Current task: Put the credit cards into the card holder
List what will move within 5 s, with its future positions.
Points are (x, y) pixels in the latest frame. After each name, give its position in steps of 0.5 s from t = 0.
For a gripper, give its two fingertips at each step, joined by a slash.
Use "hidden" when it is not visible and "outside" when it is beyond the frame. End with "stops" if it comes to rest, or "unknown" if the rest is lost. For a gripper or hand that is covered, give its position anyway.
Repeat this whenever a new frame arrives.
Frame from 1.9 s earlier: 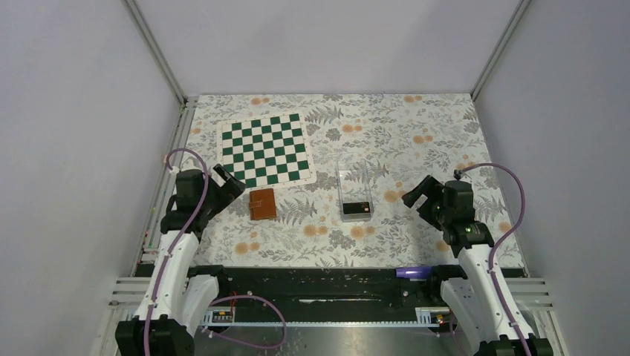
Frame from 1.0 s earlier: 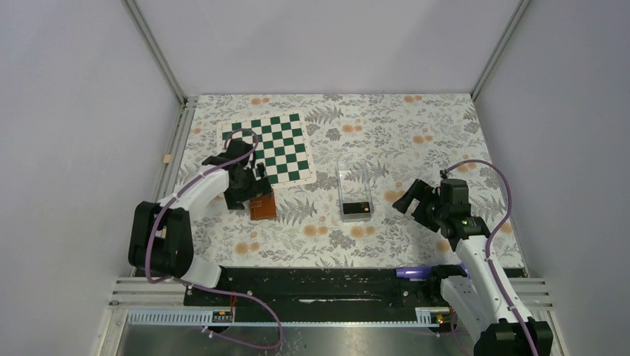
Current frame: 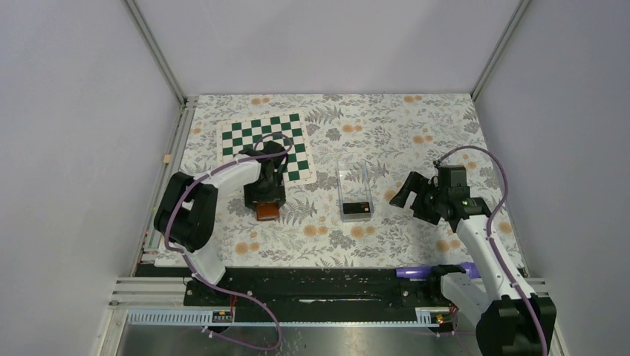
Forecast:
brown leather card holder: (267, 207) (272, 212) (277, 217) stops
clear plastic box with cards: (355, 195) (355, 195) (355, 195) (356, 191) (358, 182) (360, 178) (362, 182) (363, 184) (359, 183) (354, 186) (350, 191)
robot's left gripper: (256, 210)/(277, 207) (262, 217)/(282, 215) (267, 222)/(288, 221) stops
robot's right gripper: (391, 202)/(412, 213) (373, 208)/(394, 217) (367, 211)/(382, 219) (365, 209)/(371, 213) (374, 203)/(374, 203) (381, 194)/(385, 193) (375, 192)/(393, 193) (370, 197)/(384, 205) (366, 198)/(378, 205) (375, 195)/(378, 197) (380, 189)/(380, 189)

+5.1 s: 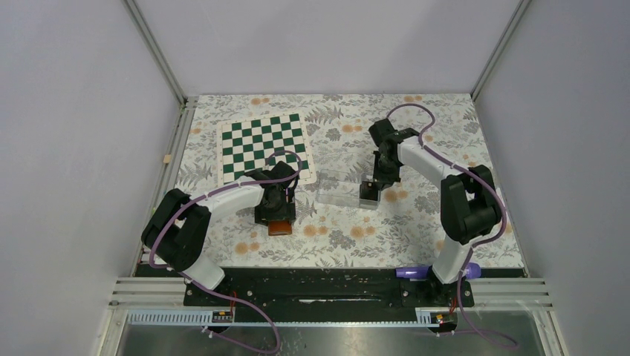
brown leather card holder: (280, 220) (280, 222) (283, 223) (291, 223) (298, 226) (303, 229) (309, 228) hidden hidden hidden hidden
robot's left gripper: (269, 224)/(289, 223) (269, 224)/(289, 223) (270, 231)/(291, 230) (279, 230)/(299, 230) (290, 230)/(309, 232) (289, 232)/(311, 236) (292, 222)/(320, 231) (305, 226)/(325, 237) (299, 224)/(313, 231) (304, 228)/(306, 228) (298, 226)/(300, 226)
robot's right gripper: (381, 188)/(381, 188) (379, 176)/(384, 176) (368, 177)/(387, 180) (334, 205)/(350, 210) (307, 210)/(320, 215) (310, 219)/(310, 219) (316, 215)/(316, 215) (317, 216)/(317, 216) (315, 216)/(315, 216) (309, 212)/(320, 217) (327, 205)/(347, 211)

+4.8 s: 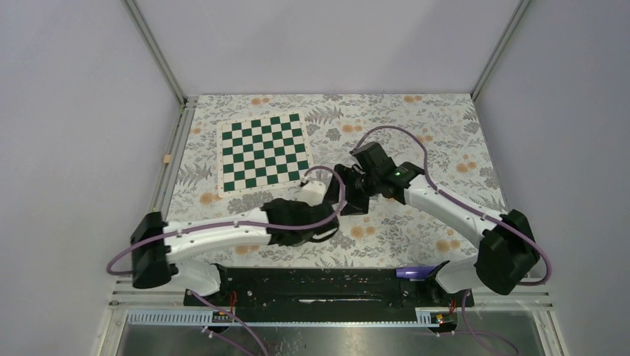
brown leather card holder: hidden hidden (314, 223) (314, 223) (319, 222) (322, 225) (323, 227) (322, 228) (320, 228) (316, 236) (328, 241)
robot's left gripper: (301, 227)/(302, 227) (304, 226)/(305, 226) (312, 226)/(313, 226) (312, 227)/(314, 227) (317, 225)/(318, 225) (320, 229)/(322, 228) (321, 230)/(323, 230) (320, 231)/(321, 231) (319, 230)/(321, 230) (287, 206)/(310, 212) (302, 207)/(315, 236)
robot's right gripper: (321, 205)/(339, 212) (326, 213)/(347, 216) (317, 224)/(331, 224) (321, 225)/(330, 224) (355, 231)/(363, 230) (338, 222)/(349, 223) (339, 229)/(342, 229) (334, 232)/(337, 232) (336, 232)/(336, 232) (337, 220)/(337, 220) (334, 234)/(334, 234)

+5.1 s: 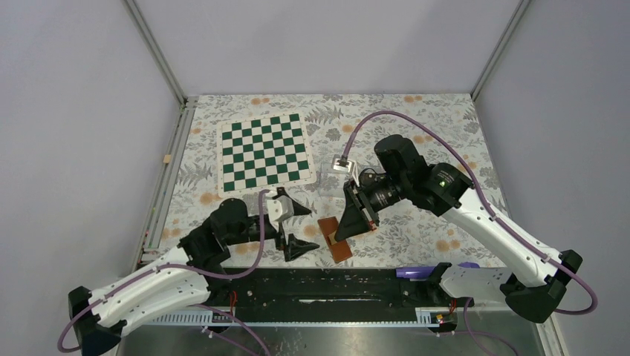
brown leather card holder: (335, 240) (328, 257) (326, 257) (329, 253) (332, 245) (332, 243) (336, 234) stops
robot's left gripper: (312, 212)/(320, 243) (331, 212)/(333, 246) (334, 233)/(333, 244) (332, 235)/(332, 236) (332, 225)/(332, 226) (327, 206)/(334, 230) (292, 211)/(312, 225) (292, 226)/(314, 236) (295, 227)/(314, 237) stops
robot's right gripper: (335, 237)/(335, 237) (337, 243)/(337, 243) (338, 240)/(338, 240) (342, 229)/(349, 216) (341, 234)/(347, 223) (338, 225)/(338, 225) stops

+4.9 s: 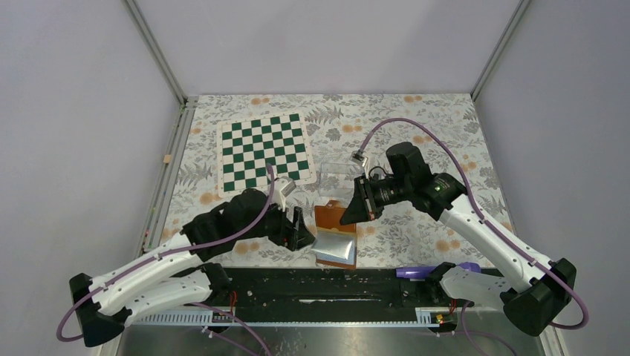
brown leather card holder: (336, 236) (332, 240) (330, 240) (327, 237) (325, 232) (331, 238) (333, 244) (329, 238) (328, 214) (331, 212) (337, 226)
robot's left gripper: (298, 229)/(315, 239) (311, 225)/(325, 234) (319, 222)/(328, 230) (313, 221)/(313, 221) (312, 221)/(312, 221) (321, 226)/(321, 226) (323, 229)/(323, 230) (308, 215)/(324, 227) (311, 222)/(328, 234) (302, 216)/(323, 226) (271, 198)/(296, 202)
robot's right gripper: (341, 221)/(341, 221) (338, 223)/(338, 223) (335, 223)/(335, 223) (333, 221)/(335, 219) (341, 217)/(348, 210) (338, 218)/(346, 214) (335, 231)/(335, 231) (335, 224)/(335, 224) (329, 205)/(329, 205) (333, 209)/(333, 209) (347, 221)/(347, 221)

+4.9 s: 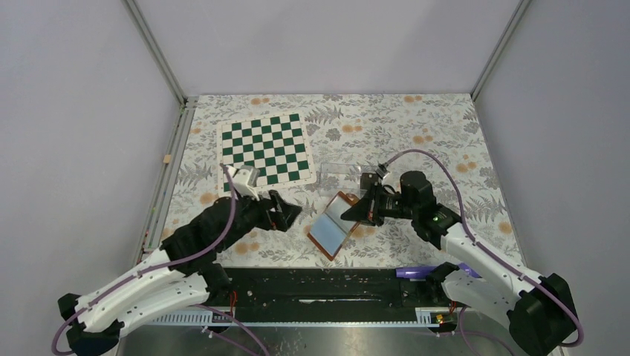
brown leather card holder: (334, 225) (347, 227) (352, 228) stops
robot's left gripper: (277, 202)/(301, 207) (279, 202)/(304, 207) (286, 204)/(311, 208) (288, 216)/(314, 219) (293, 220)/(318, 224) (309, 225)/(331, 228) (336, 234)/(345, 236) (338, 233)/(341, 234) (352, 239)/(352, 240) (351, 236)/(352, 236) (347, 221)/(353, 224)
robot's right gripper: (342, 216)/(342, 216) (357, 226)/(357, 226) (359, 220)/(368, 232) (372, 219)/(389, 230) (362, 223)/(362, 223) (366, 236)/(366, 236) (367, 236)/(367, 236) (364, 236)/(364, 236) (364, 236)/(364, 236) (364, 236)/(364, 236) (367, 225)/(374, 228)

